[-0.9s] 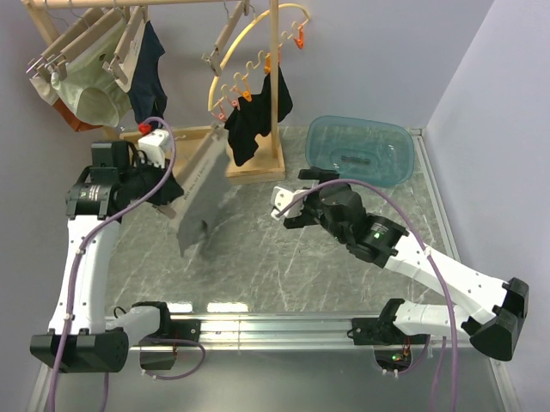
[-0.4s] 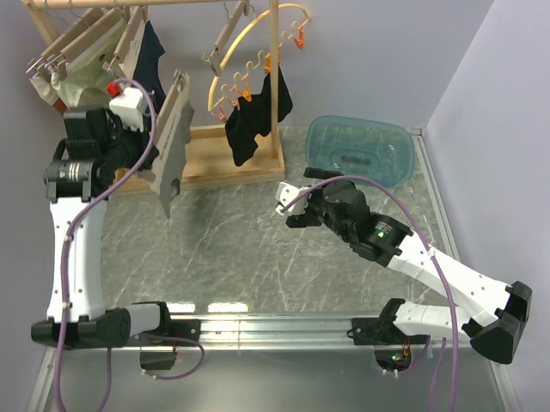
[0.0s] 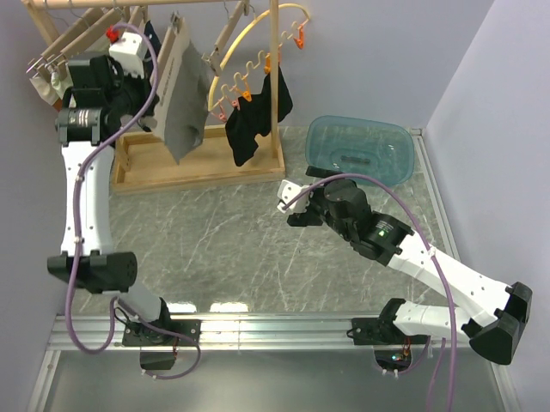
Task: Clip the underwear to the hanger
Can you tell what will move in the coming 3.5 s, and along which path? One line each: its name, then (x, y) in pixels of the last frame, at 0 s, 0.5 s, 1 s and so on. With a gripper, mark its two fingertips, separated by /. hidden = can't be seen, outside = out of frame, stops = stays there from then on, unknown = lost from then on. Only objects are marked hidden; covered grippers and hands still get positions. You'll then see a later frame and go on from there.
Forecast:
wooden clip hanger: (162, 72) (155, 36) (151, 22) (152, 20) (154, 19) (150, 32) (140, 38) (148, 39)
grey underwear: (182, 93) (180, 59) (178, 43) (179, 40) (180, 39) (173, 74) (157, 85) (168, 76)
navy underwear: (143, 76) (142, 83) (141, 86) (144, 87) (143, 86) (131, 88) (131, 83) (150, 84)
robot's left gripper: (155, 97)/(157, 97) (154, 59)/(156, 59) (147, 47)/(149, 47) (152, 47)/(154, 47) (155, 44)/(158, 44) (138, 40)/(165, 44) (101, 23)/(145, 31) (130, 117)/(166, 121)
robot's right gripper: (304, 200)/(317, 170) (305, 202)/(318, 171) (306, 201)/(319, 171) (306, 202)/(318, 172) (307, 203)/(319, 173) (311, 202)/(324, 172) (324, 198)/(341, 169) (342, 203)/(366, 181)

